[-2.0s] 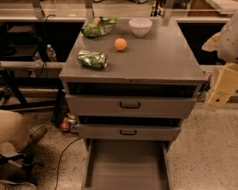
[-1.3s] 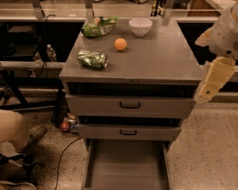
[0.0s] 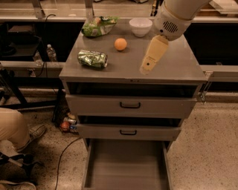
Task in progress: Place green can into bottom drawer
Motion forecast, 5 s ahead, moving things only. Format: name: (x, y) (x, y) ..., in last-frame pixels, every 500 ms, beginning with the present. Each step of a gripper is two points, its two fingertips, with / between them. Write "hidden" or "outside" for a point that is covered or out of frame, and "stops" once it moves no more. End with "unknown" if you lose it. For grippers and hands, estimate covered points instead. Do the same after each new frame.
green can: (93, 59) (93, 59) (93, 59) (93, 59) (93, 59) (93, 59) (93, 59) (90, 61) (91, 60) (102, 66) (115, 83)
robot gripper: (144, 72)/(155, 30) (123, 75)/(130, 35) (106, 76)/(113, 39) (97, 74)/(103, 40) (91, 73)/(98, 40) (87, 71)/(94, 40) (83, 72)/(90, 43) (87, 70)/(91, 55) (89, 69)/(93, 54) (100, 76)/(104, 59) (113, 94)/(118, 75)

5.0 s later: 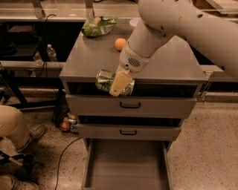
green can: (115, 83) (119, 89) (124, 106) (131, 130) (132, 138) (131, 141) (132, 147) (130, 155) (128, 161) (127, 163) (124, 164)
robot gripper: (113, 94)/(118, 75) (117, 100)/(121, 81) (121, 117)/(125, 100) (127, 140)/(130, 125) (127, 148)/(131, 134) (127, 150)/(130, 136) (128, 155)/(131, 142) (126, 162)/(129, 151) (124, 167)/(126, 156) (122, 169)/(125, 159) (119, 169)/(122, 160)

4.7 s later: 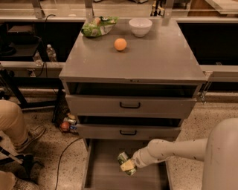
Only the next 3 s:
green can: (127, 164) (122, 164) (118, 166) (115, 167) (117, 168) (119, 169) (119, 171)
robot gripper: (122, 169)/(125, 159) (118, 169)/(120, 160) (113, 169)/(116, 161) (110, 171)/(113, 163) (112, 170)/(115, 163) (114, 170)/(117, 162) (118, 170)/(118, 161)

